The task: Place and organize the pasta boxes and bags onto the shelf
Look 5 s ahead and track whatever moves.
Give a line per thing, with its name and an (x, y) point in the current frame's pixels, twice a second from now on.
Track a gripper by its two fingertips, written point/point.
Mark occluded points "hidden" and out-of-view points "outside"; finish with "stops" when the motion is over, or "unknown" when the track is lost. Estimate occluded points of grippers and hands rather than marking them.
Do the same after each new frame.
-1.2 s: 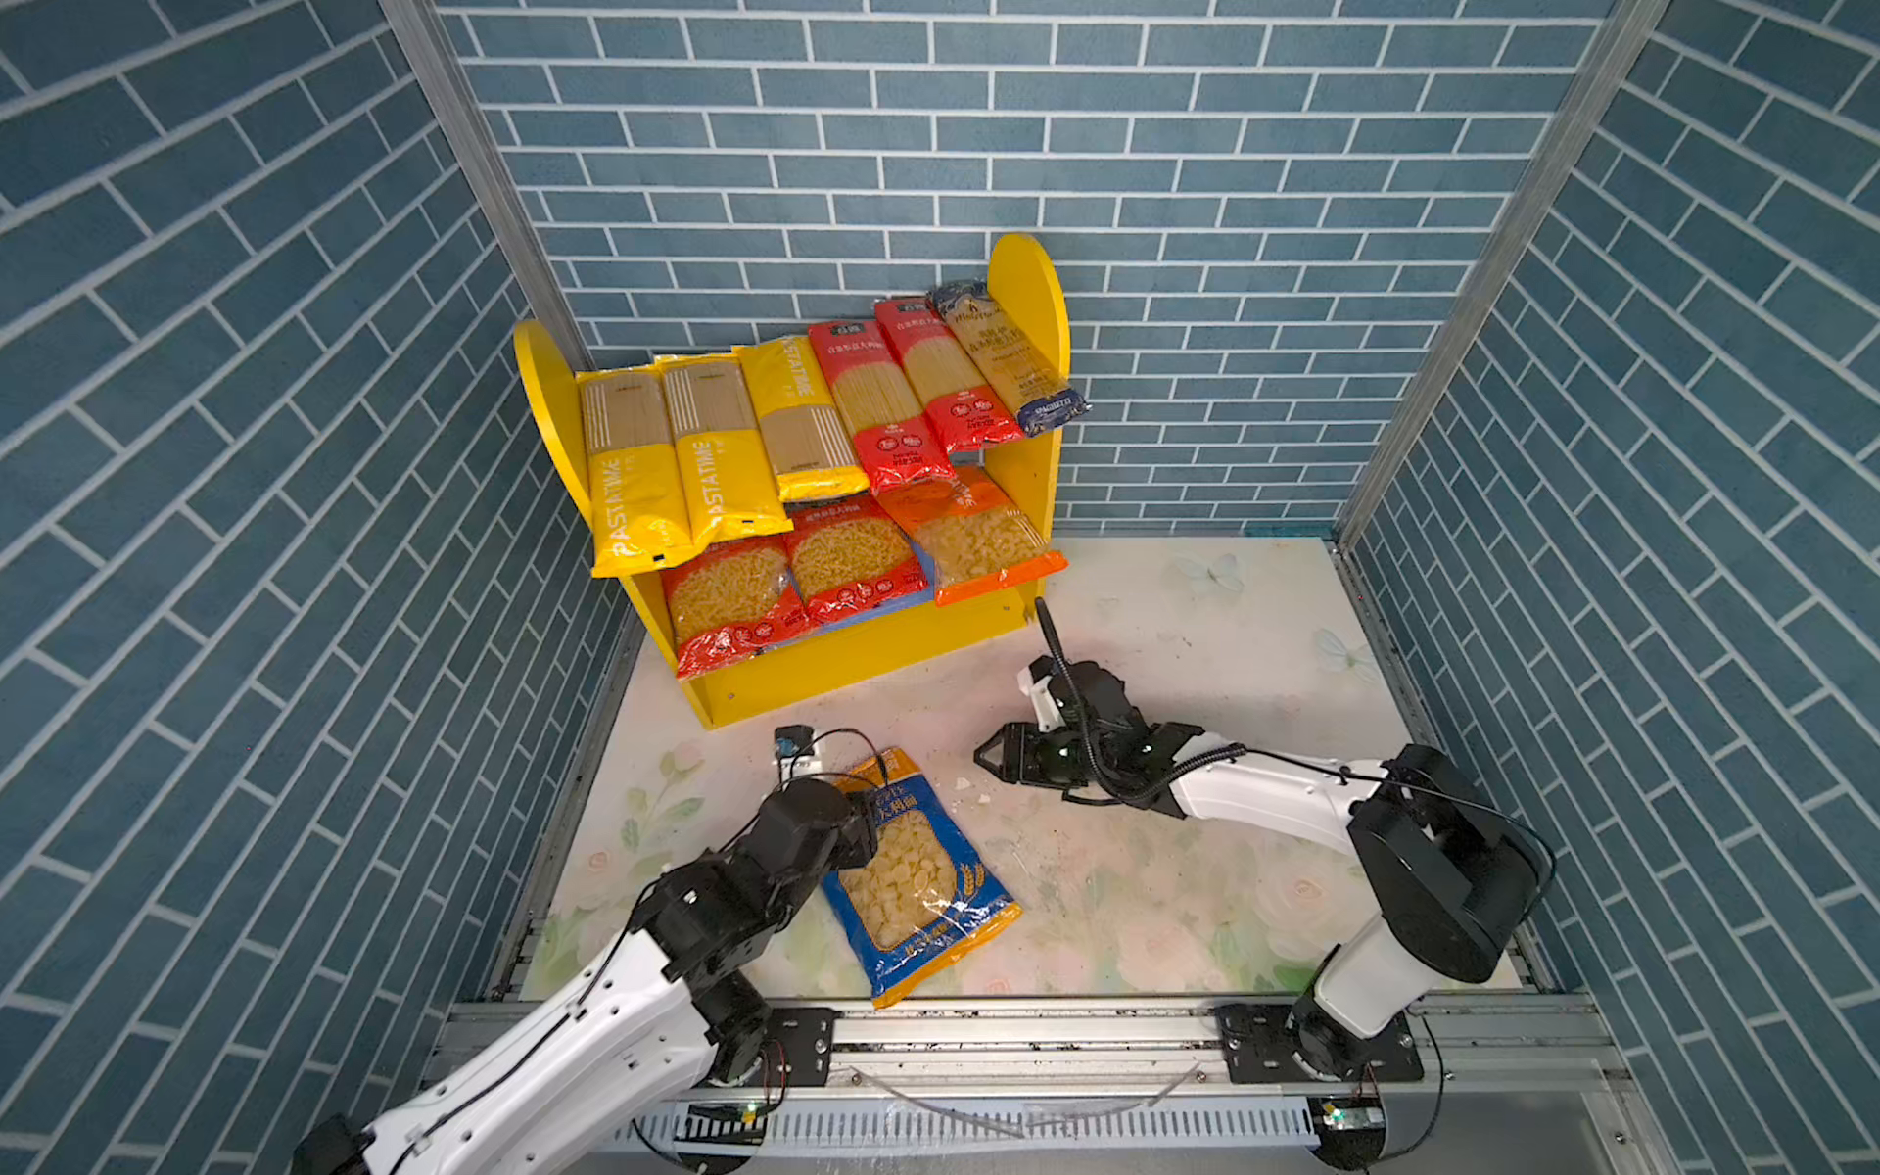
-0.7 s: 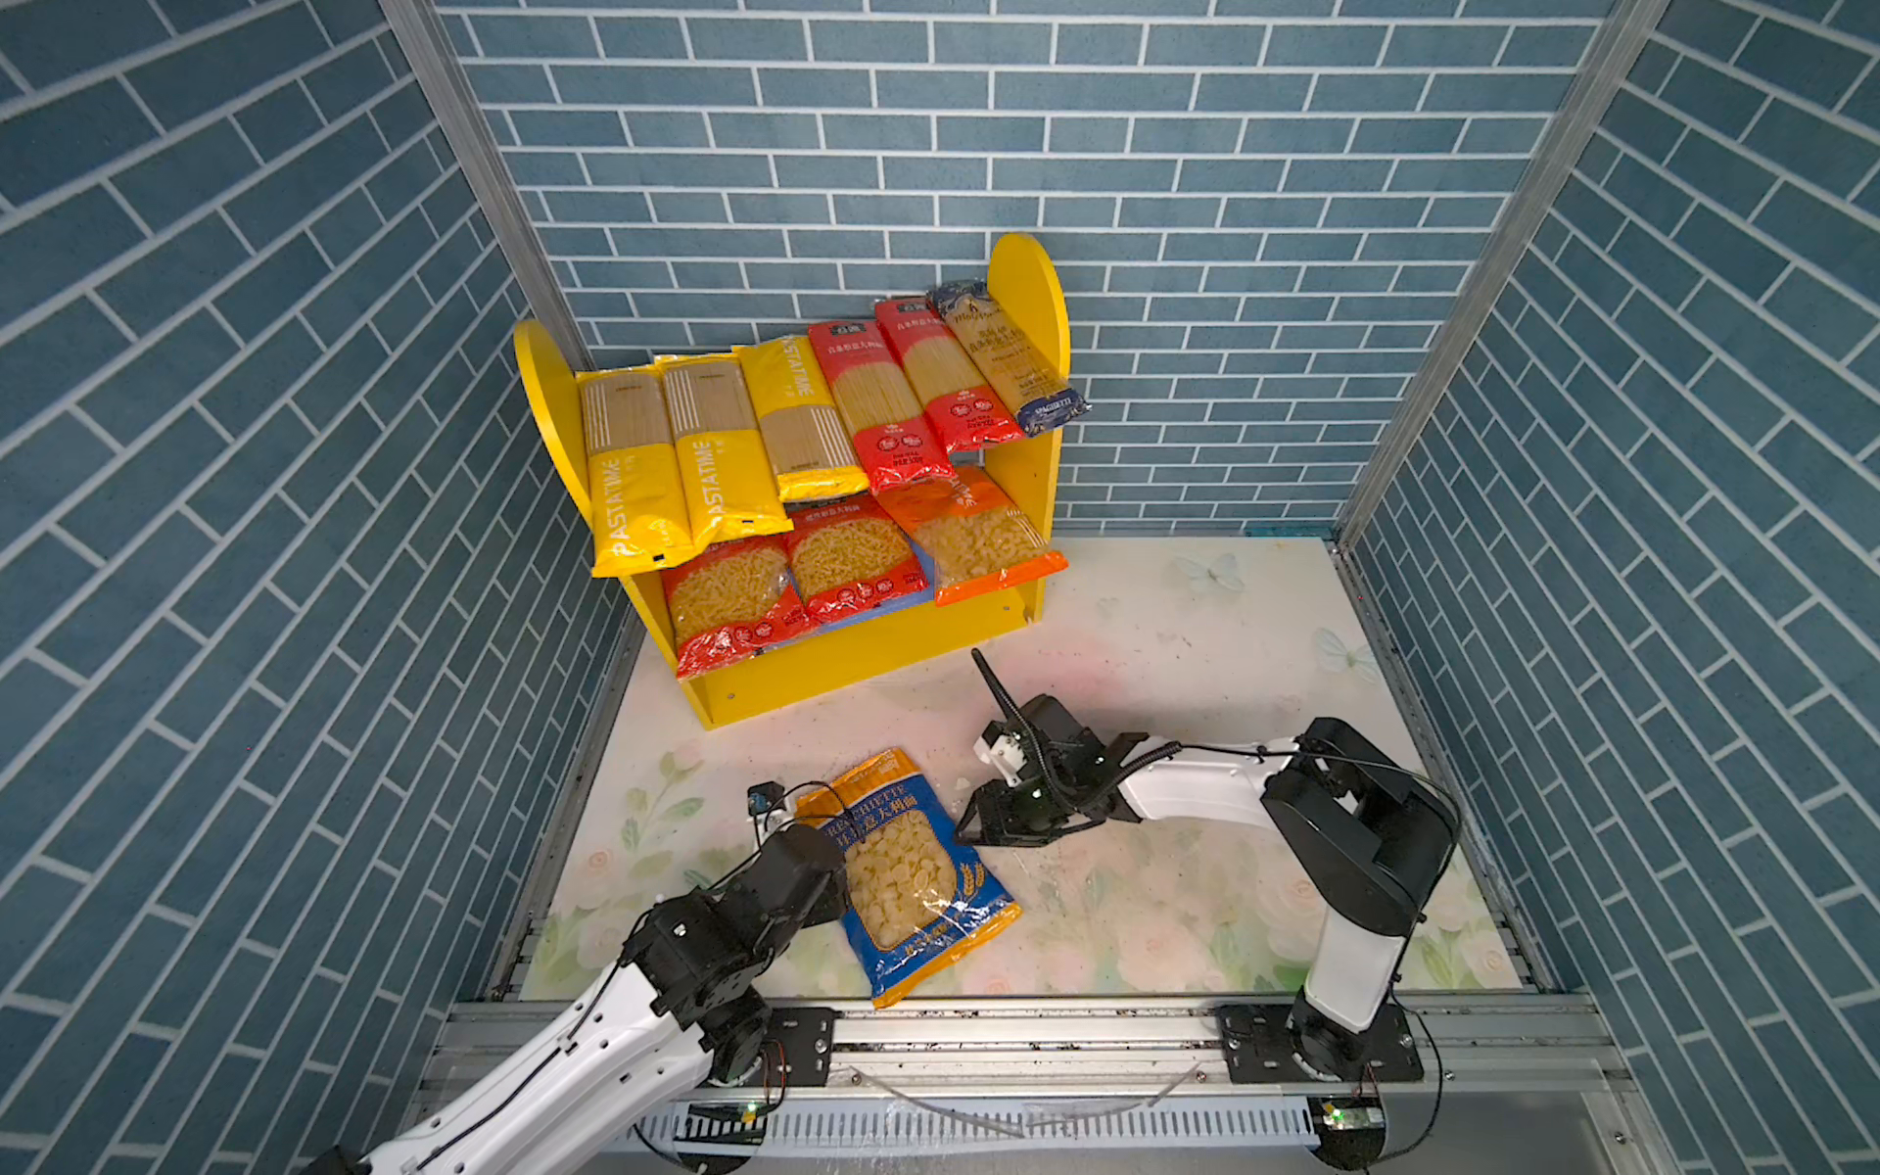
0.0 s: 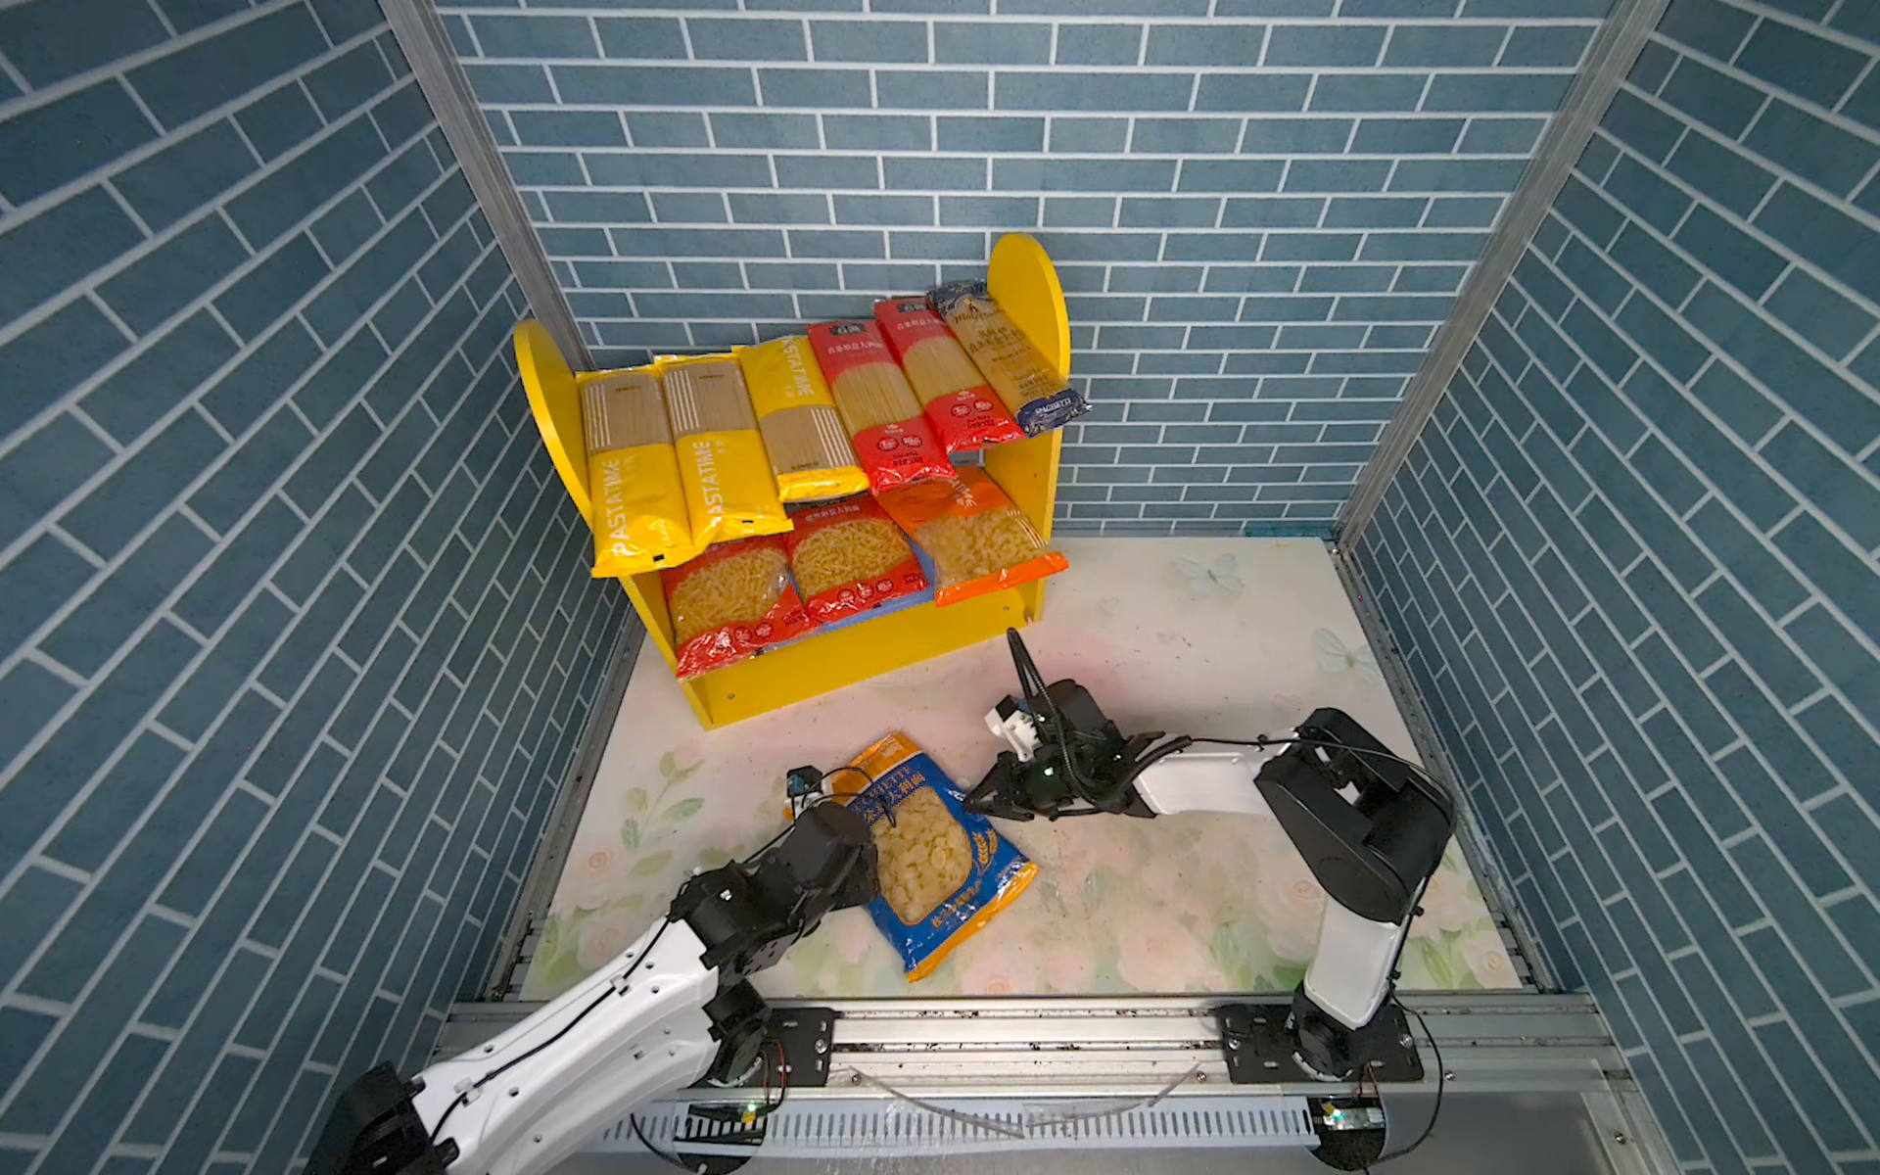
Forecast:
blue and orange pasta bag: (925, 855) (967, 815) (968, 811) (967, 809) (969, 806) (968, 805) (964, 805) (960, 805) (952, 795) (937, 772) (920, 753)
robot's left gripper: (834, 860)/(876, 852) (853, 836)/(901, 829) (872, 844)/(925, 833) (888, 845)/(931, 830) (915, 833)/(943, 823) (898, 827)/(931, 815) (908, 822)/(929, 813) (919, 813)/(924, 811) (915, 812)/(920, 811) (910, 802)/(914, 801) (880, 757)/(886, 756)
robot's right gripper: (966, 804)/(967, 804) (1042, 777)/(1043, 777) (1019, 772)/(1038, 781) (1026, 829)/(1051, 836) (1020, 820)/(1044, 828) (1027, 834)/(1054, 844) (1022, 844)/(1037, 849) (1027, 839)/(1029, 840) (1026, 834)/(1027, 834) (1010, 805)/(1011, 805) (982, 753)/(983, 753)

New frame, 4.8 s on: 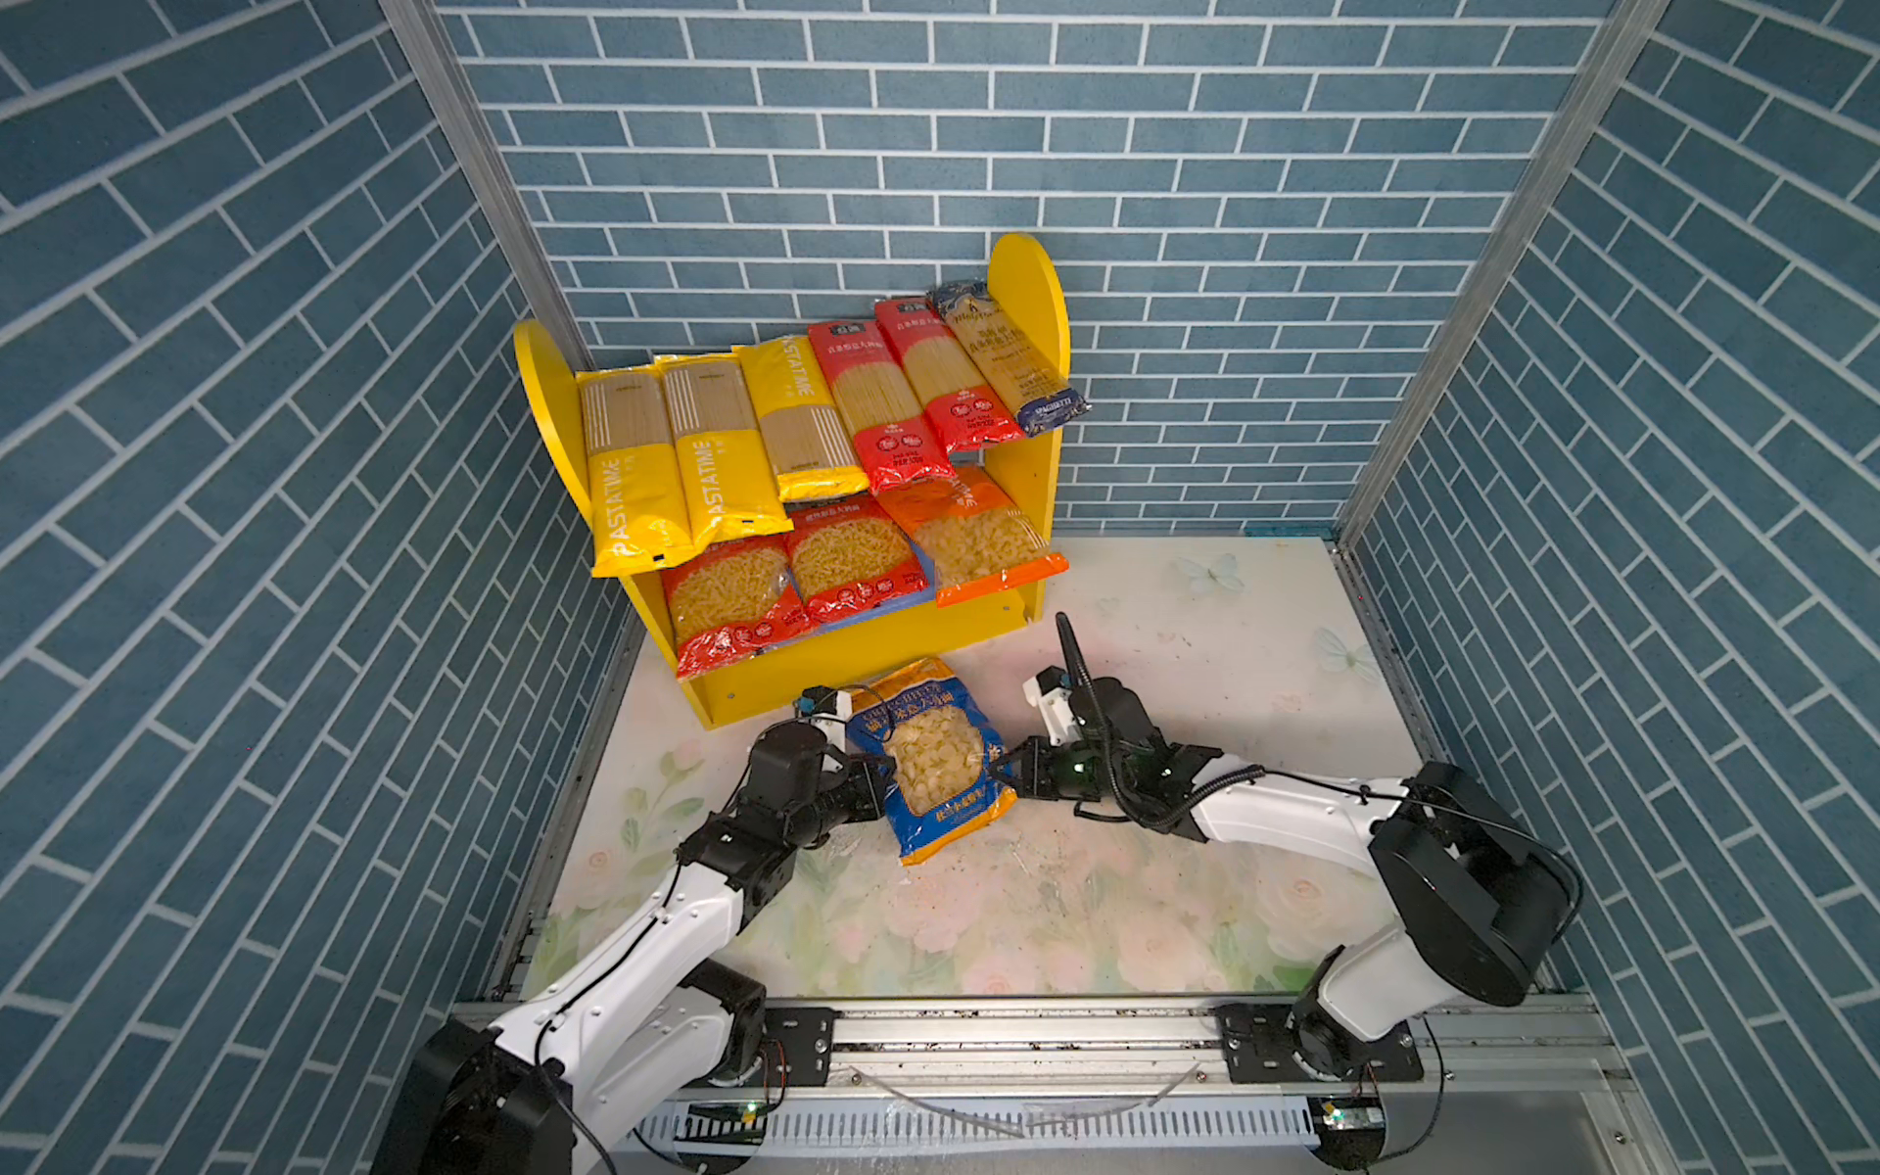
blue and orange pasta bag: (928, 758) (908, 746) (893, 690) (893, 693) (893, 696) (887, 693) (860, 671) (845, 626) stops
robot's left gripper: (890, 765)/(896, 764) (871, 759)/(877, 758) (855, 701)/(860, 699) (847, 715)/(853, 714) (851, 705)/(856, 704) (843, 705)/(855, 700) (814, 700)/(837, 690) (797, 718)/(822, 708) (795, 728)/(820, 717) (796, 734)/(822, 722) (799, 747)/(836, 737)
robot's right gripper: (992, 767)/(993, 767) (967, 741)/(968, 742) (950, 680)/(951, 681) (957, 668)/(979, 676) (937, 749)/(963, 767) (921, 730)/(932, 741) (899, 705)/(903, 711) (881, 643)/(884, 648) (896, 648)/(899, 653) (898, 642)/(910, 662) (977, 692)/(997, 709)

